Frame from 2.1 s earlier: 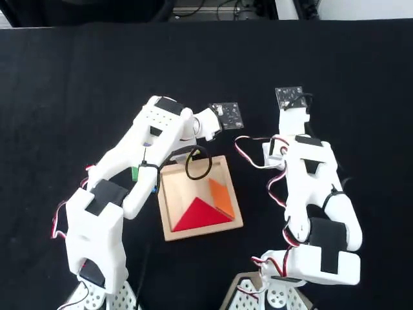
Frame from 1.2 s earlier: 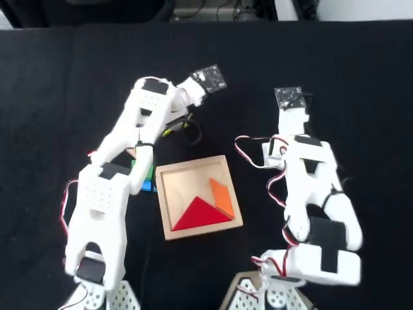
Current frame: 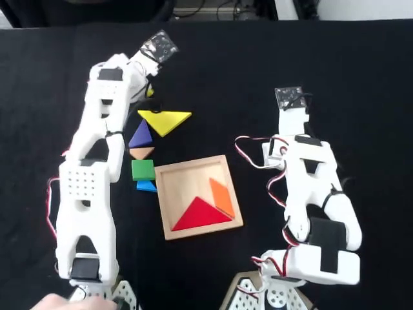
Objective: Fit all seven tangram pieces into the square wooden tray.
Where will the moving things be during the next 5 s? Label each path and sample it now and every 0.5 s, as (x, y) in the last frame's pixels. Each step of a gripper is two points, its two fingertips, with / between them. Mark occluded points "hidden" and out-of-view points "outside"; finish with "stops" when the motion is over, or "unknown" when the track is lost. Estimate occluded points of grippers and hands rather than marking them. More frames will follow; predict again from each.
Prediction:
yellow large triangle: (165, 120) (166, 123) (167, 125) (167, 126) (167, 126) (167, 126) (167, 125) (169, 126) (169, 127) (172, 119) (175, 125)
purple medium triangle: (141, 136) (136, 139) (132, 141) stops
left gripper: (145, 101)/(130, 94) (143, 109)/(127, 99) (142, 116)/(124, 104) (165, 134)/(151, 117) (177, 135)/(160, 119) (176, 143)/(160, 121) (174, 146)/(160, 120) (173, 147)/(162, 121) (172, 146)/(162, 121) (179, 137)/(165, 114) (192, 137)/(169, 118)

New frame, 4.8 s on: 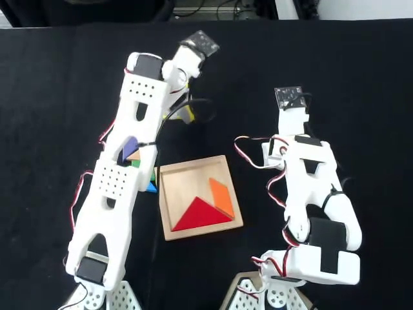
yellow large triangle: (176, 108) (173, 152) (174, 180) (175, 197) (178, 207) (177, 207) (177, 206) (177, 207) (175, 207) (175, 204) (173, 203)
left gripper: (189, 124)/(170, 104) (196, 157)/(169, 139) (196, 179)/(168, 166) (198, 192)/(169, 182) (202, 200)/(173, 192) (200, 199)/(167, 188) (177, 218)/(164, 197) (176, 234)/(167, 218) (178, 230)/(166, 214) (183, 206)/(171, 193) (185, 190)/(174, 180)

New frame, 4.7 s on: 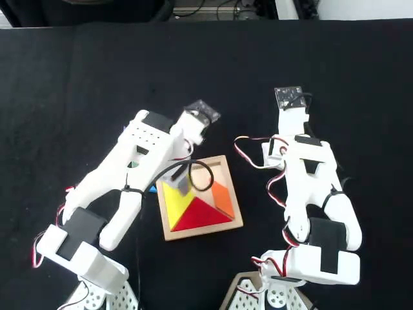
yellow large triangle: (175, 202) (171, 204) (167, 206) (166, 207) stops
square wooden tray: (199, 198) (194, 202) (189, 206) (188, 208) stops
red large triangle: (200, 216) (196, 220) (191, 223) (188, 225) (185, 228) stops
orange parallelogram: (221, 198) (218, 203) (214, 207) (212, 210) (211, 212) (211, 212) (211, 214) stops
left gripper: (185, 196)/(173, 185) (185, 186)/(175, 178) (186, 177)/(177, 171) (190, 182)/(182, 176) (194, 192)/(187, 185) (192, 174)/(185, 169) (205, 191)/(199, 185) (199, 183)/(191, 178) (165, 142)/(150, 143) (145, 130)/(120, 135) (146, 140)/(119, 142)

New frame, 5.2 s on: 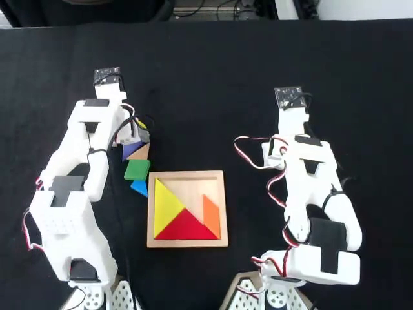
purple medium triangle: (130, 142) (124, 149) (117, 152) (113, 154) (113, 154) (112, 154) (112, 154) (112, 153) (106, 158) (103, 162) (103, 162)
left gripper: (146, 143)/(119, 143) (137, 146)/(110, 147) (125, 145)/(98, 141) (122, 146)/(95, 141) (124, 151)/(97, 147) (127, 155)/(99, 152) (129, 153)/(99, 154) (128, 151)/(100, 154) (120, 150)/(100, 152) (114, 149)/(93, 146) (112, 153)/(86, 146)

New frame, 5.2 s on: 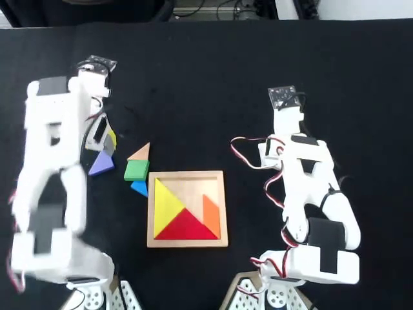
left gripper: (110, 156)/(84, 149) (112, 163)/(83, 157) (114, 165)/(86, 160) (116, 166)/(88, 159) (120, 170)/(89, 158) (119, 171)/(90, 158) (118, 174)/(90, 159) (119, 173)/(91, 159) (117, 169)/(93, 159) (112, 169)/(90, 159) (108, 175)/(88, 161)

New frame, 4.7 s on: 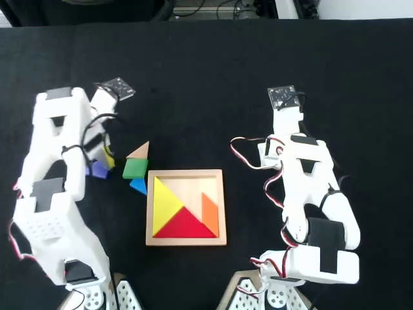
left gripper: (108, 170)/(88, 159) (107, 178)/(88, 162) (106, 184)/(89, 164) (106, 183)/(90, 163) (107, 182)/(90, 163) (107, 181)/(90, 162) (107, 181)/(90, 162) (107, 181)/(90, 162) (108, 171)/(92, 154) (141, 183)/(130, 164) (173, 194)/(167, 173)
right gripper: (288, 156)/(294, 156) (288, 156)/(294, 156) (288, 156)/(294, 156) (288, 156)/(294, 156) (288, 156)/(294, 156) (288, 156)/(294, 156) (288, 156)/(294, 156) (288, 156)/(294, 156) (288, 156)/(294, 156) (301, 158)/(307, 158) (315, 159)/(321, 160)

